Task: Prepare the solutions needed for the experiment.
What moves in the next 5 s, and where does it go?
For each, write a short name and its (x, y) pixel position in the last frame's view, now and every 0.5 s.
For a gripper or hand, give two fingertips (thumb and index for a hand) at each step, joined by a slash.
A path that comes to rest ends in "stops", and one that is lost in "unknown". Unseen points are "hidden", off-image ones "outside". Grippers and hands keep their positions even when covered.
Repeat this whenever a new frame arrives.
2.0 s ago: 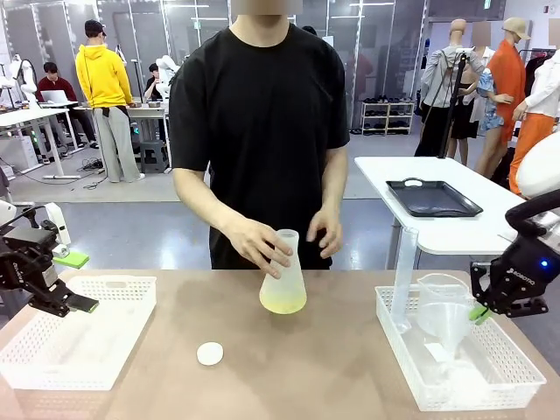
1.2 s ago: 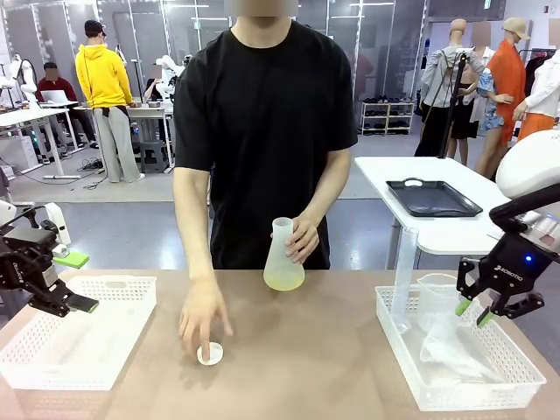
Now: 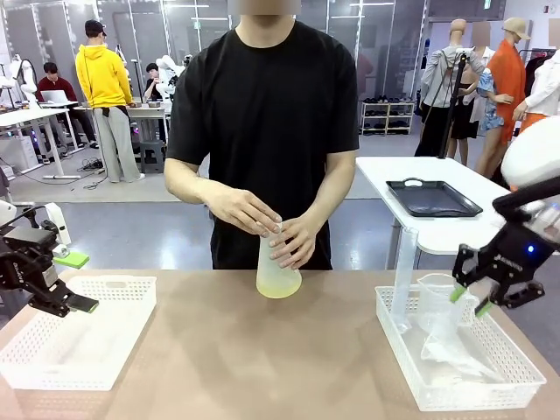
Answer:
conical flask with yellow liquid: (278, 264) (273, 277) (268, 291) (263, 304) (259, 333) stops
white screw cap: (272, 227) (268, 238) (264, 250) (260, 262) (257, 294) stops
translucent plastic funnel: (452, 353) (452, 353) (452, 353) (452, 353) (452, 353) (452, 353) (452, 353) (452, 353) (452, 353) (452, 353) (437, 297)
white perforated basket: (457, 350) (457, 350) (457, 350) (457, 350) (457, 350) (457, 350) (457, 350) (457, 350) (457, 350) (457, 350) (438, 294)
clear graduated cylinder: (403, 280) (403, 280) (403, 280) (403, 280) (403, 280) (403, 280) (403, 280) (403, 280) (403, 280) (403, 280) (394, 238)
clear plastic measuring jug: (442, 304) (442, 304) (442, 304) (442, 304) (442, 304) (442, 304) (442, 304) (442, 304) (442, 304) (442, 304) (428, 261)
hand on the left: (268, 222)/(281, 220) (267, 233)/(272, 238) (267, 244)/(263, 256) (267, 255)/(255, 274) (269, 286)/(251, 306) (240, 265)/(238, 270) (265, 253)/(265, 257) (304, 255)/(305, 261) (371, 282)/(374, 293) (473, 367)/(488, 390) (450, 304)/(461, 321)
hand on the right: (267, 231)/(270, 244) (279, 234)/(282, 246) (291, 237)/(293, 248) (304, 240)/(304, 249) (331, 250)/(332, 256) (318, 249)/(318, 255) (322, 241)/(326, 248) (339, 234)/(339, 240) (369, 237)/(362, 246) (398, 272)/(419, 279) (392, 234)/(408, 242)
robot's left gripper: (86, 264)/(95, 304) (86, 264)/(95, 304) (86, 264)/(95, 304) (86, 264)/(95, 304) (86, 264)/(95, 304) (86, 264)/(95, 304) (86, 264)/(95, 304) (86, 264)/(96, 303) (127, 253)/(143, 273) (159, 274)/(180, 272) (159, 274)/(180, 272)
robot's right gripper: (477, 317)/(455, 303) (439, 251)/(423, 223) (434, 257)/(427, 201) (443, 253)/(442, 191) stops

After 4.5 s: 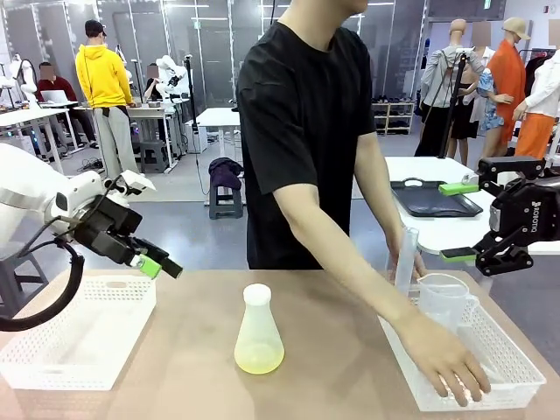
translucent plastic funnel: (452, 353) (437, 297) (422, 242) (417, 206) (426, 199) (433, 194) stops
white perforated basket: (457, 350) (438, 294) (420, 238) (412, 201) (421, 195) (429, 190) stops
clear graduated cylinder: (403, 280) (394, 238) (385, 197) (384, 170) (396, 167) (405, 165) stops
clear plastic measuring jug: (442, 304) (428, 261) (414, 218) (409, 189) (418, 183) (426, 179) stops
hand on the left: (473, 367)/(488, 390) (450, 304)/(461, 321) (427, 240)/(434, 252) (418, 199)/(422, 208) (429, 193)/(432, 202) (438, 191)/(440, 200) (435, 208)/(441, 218) (434, 218)/(442, 228) (434, 219)/(443, 228) (435, 219)/(444, 228) (439, 221)/(449, 229)
hand on the right: (398, 272)/(419, 279) (392, 234)/(408, 242) (386, 197)/(396, 204) (387, 173)/(394, 180) (400, 169)/(407, 175) (408, 168)/(414, 173) (398, 174)/(404, 178) (392, 178)/(398, 182) (391, 178)/(396, 182) (390, 177)/(396, 181) outside
robot's left gripper: (159, 274)/(180, 272) (159, 274)/(180, 272) (182, 278)/(209, 253) (191, 294)/(216, 261) (194, 296)/(219, 264) (225, 307)/(247, 276) (230, 308)/(251, 279) (237, 303)/(256, 279) (240, 316)/(263, 293) (242, 323)/(268, 301) (254, 325)/(280, 303)

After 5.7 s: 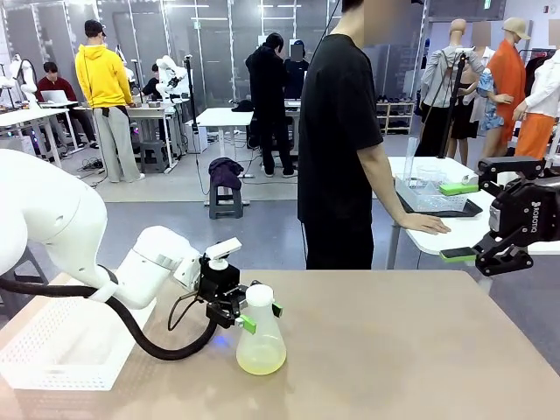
conical flask with yellow liquid: (261, 334) (257, 336) (257, 336) (254, 336) (241, 307) (229, 278) (204, 253) (130, 245) (56, 236) (63, 276) (79, 303)
white screw cap: (259, 295) (257, 297) (257, 296) (255, 295) (238, 265) (222, 234) (193, 208) (115, 201) (36, 193) (45, 235) (66, 263)
robot's left gripper: (262, 326)/(279, 314) (267, 319)/(271, 317) (260, 321)/(275, 311) (265, 316)/(267, 315) (253, 319)/(271, 308) (243, 299)/(263, 289) (200, 223)/(223, 212) (104, 185)/(123, 174) (57, 212)/(71, 205) (63, 253)/(76, 245) (81, 282)/(93, 273)

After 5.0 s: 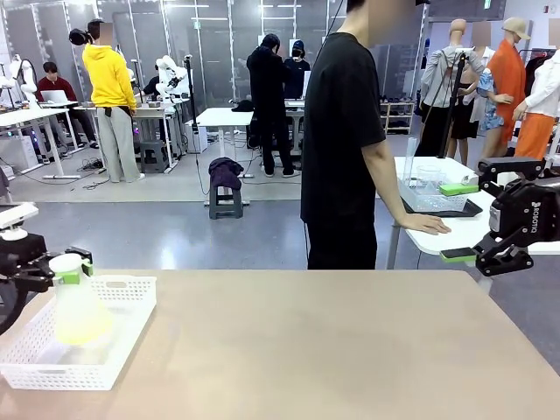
conical flask with yellow liquid: (79, 303) (89, 317) stops
white screw cap: (66, 263) (79, 279) stops
robot's left gripper: (81, 282)/(93, 273) (92, 298)/(104, 289) (90, 305)/(106, 293) (72, 316)/(105, 293) (64, 314)/(99, 289) (60, 309)/(94, 285) (60, 310)/(94, 286) (58, 306)/(91, 282) (29, 280)/(61, 258) (20, 245)/(50, 253) (15, 205)/(42, 235)

